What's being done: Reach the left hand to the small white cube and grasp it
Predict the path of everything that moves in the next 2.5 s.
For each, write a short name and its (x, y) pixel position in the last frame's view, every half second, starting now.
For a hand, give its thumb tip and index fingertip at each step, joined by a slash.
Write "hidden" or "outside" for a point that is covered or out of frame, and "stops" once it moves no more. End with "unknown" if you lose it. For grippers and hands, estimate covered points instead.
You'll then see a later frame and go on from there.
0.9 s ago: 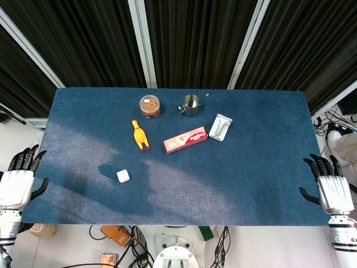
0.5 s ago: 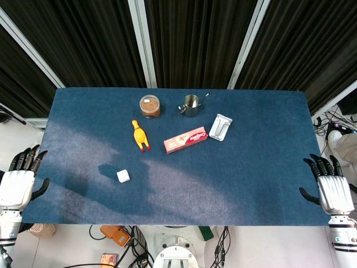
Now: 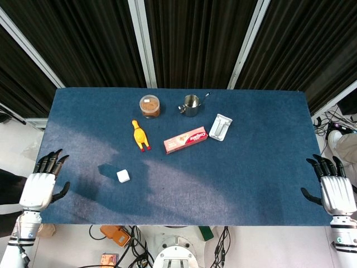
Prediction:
left robot hand: (69, 182)/(69, 155) (104, 186)/(106, 160) (122, 189)/(125, 162) (123, 188)/(128, 164) (121, 185)/(125, 169) (120, 184)/(123, 169)

